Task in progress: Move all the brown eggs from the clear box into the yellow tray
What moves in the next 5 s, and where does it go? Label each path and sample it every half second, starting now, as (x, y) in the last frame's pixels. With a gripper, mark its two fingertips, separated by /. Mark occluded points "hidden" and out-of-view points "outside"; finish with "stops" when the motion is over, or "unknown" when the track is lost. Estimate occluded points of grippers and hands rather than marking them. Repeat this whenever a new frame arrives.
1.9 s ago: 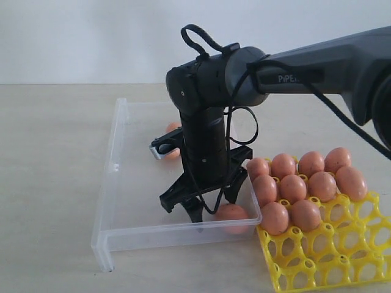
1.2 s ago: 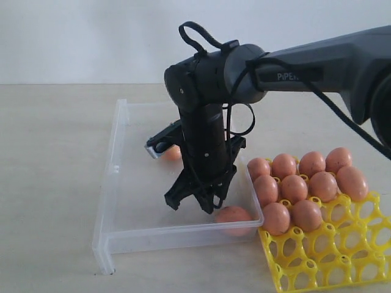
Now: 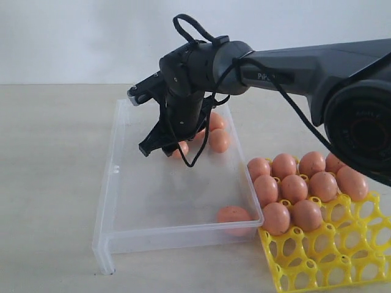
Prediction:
brown egg: (177, 148) (178, 148) (152, 127) (184, 129) (280, 168) (280, 168) (280, 168) (282, 166) (284, 165) hidden hidden
robot's right gripper: (168, 152)/(186, 138) (170, 150)/(185, 139) (151, 123)/(170, 116) (163, 100)/(186, 96) (344, 98)/(344, 98) (321, 123)/(351, 120) (269, 135)/(300, 130) (260, 168)/(286, 164) (263, 143)/(285, 139) (311, 51)/(340, 50) outside

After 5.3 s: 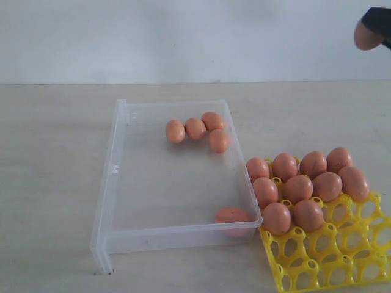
brown egg: (368, 34) (340, 136) (337, 190) (342, 197) (337, 200) (335, 204) (338, 210) stops
robot's right gripper: (369, 16)/(378, 28) (333, 124)/(340, 118) (327, 191)/(335, 179) (335, 196)/(345, 184) (328, 202)/(337, 192) (325, 201)/(334, 192) (322, 201)/(336, 189) (320, 126)/(330, 126) (238, 43)/(239, 42) (232, 85)/(232, 84) (189, 104)/(189, 104)

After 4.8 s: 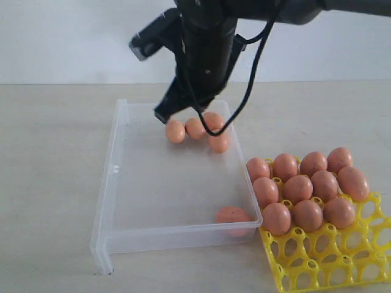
brown egg: (219, 140) (219, 140) (219, 140) (219, 140) (211, 144) (211, 144) (212, 134) hidden hidden hidden (384, 115)
robot's right gripper: (199, 106)/(200, 105) (197, 118)/(200, 117) (185, 133)/(209, 124) (199, 138)/(223, 129) (200, 151)/(224, 144) (201, 149)/(221, 144) (191, 124)/(210, 117) (177, 112)/(200, 106) outside outside (362, 117)/(370, 115)

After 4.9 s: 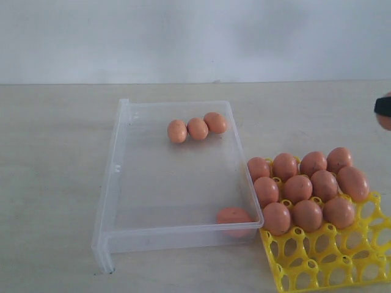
brown egg: (389, 111) (365, 131) (356, 190) (385, 187) (379, 190) (376, 196) (373, 202) (371, 209) stops
robot's right gripper: (380, 103)/(387, 108) (351, 131)/(358, 121) (341, 193)/(350, 181) (369, 189)/(386, 178) (362, 194)/(378, 185) (354, 192)/(370, 186) (353, 186)/(372, 180) (355, 135)/(369, 136) (269, 46)/(269, 46) outside (193, 93)/(194, 93)

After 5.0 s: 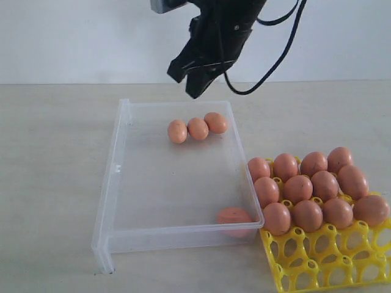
brown egg: (337, 212) (337, 212) (337, 212) (337, 212) (345, 212) stops
brown egg: (234, 222) (234, 222) (234, 222) (235, 222) (247, 227) (234, 202) (236, 146) (344, 109) hidden hidden (277, 110)
clear plastic box: (178, 181) (178, 181) (178, 181) (178, 181) (184, 187) stops
robot's right gripper: (193, 93)/(194, 93) (189, 175)/(194, 169) (205, 198)/(219, 176) (217, 219)/(231, 197) (230, 233)/(241, 217) (219, 211)/(230, 196) (161, 117)/(181, 111) (330, 88)/(358, 91) (374, 48)/outside outside (258, 55)/(265, 57)

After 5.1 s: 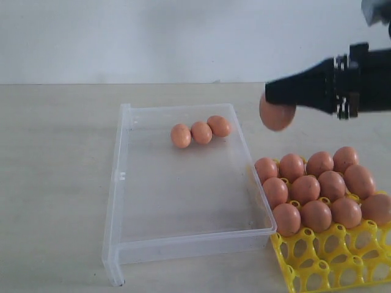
brown egg: (277, 110) (287, 187) (293, 224) (302, 232) (297, 238) (292, 244) stops
robot's right gripper: (266, 88)/(273, 89) (267, 201)/(272, 185) (285, 223)/(293, 204) (289, 232)/(298, 214) (283, 234)/(292, 217) (278, 234)/(288, 215) (274, 216)/(287, 201) (266, 122)/(278, 121) (222, 71)/(222, 71) (213, 73)/(213, 73) (220, 88)/(220, 88)

